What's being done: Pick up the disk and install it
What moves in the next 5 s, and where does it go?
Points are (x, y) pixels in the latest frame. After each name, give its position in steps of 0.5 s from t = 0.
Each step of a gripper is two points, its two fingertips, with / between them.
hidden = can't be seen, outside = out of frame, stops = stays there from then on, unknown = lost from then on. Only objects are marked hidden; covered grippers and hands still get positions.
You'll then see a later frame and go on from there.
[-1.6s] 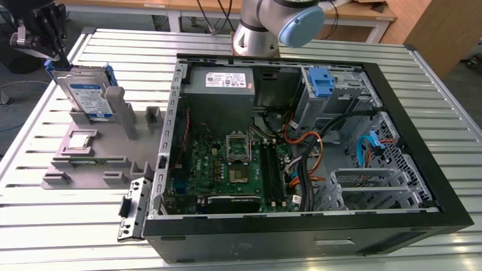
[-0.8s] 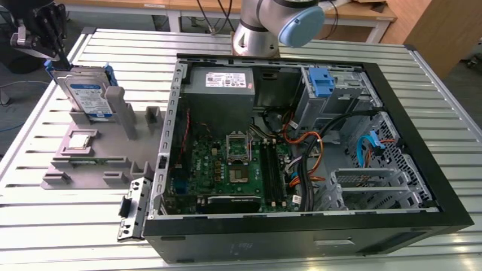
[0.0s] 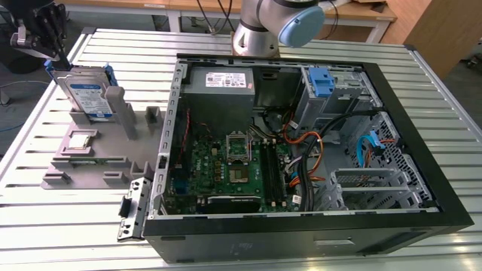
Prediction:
gripper: (62, 72)/(62, 72) (62, 72)/(61, 72) (61, 72)/(61, 72) (63, 71)/(63, 71) (64, 71)/(64, 71) (65, 71)/(65, 71) (65, 71)/(65, 71) (65, 70)/(65, 71) (70, 71)/(70, 71) (75, 71)/(75, 71) (78, 71)/(78, 71)

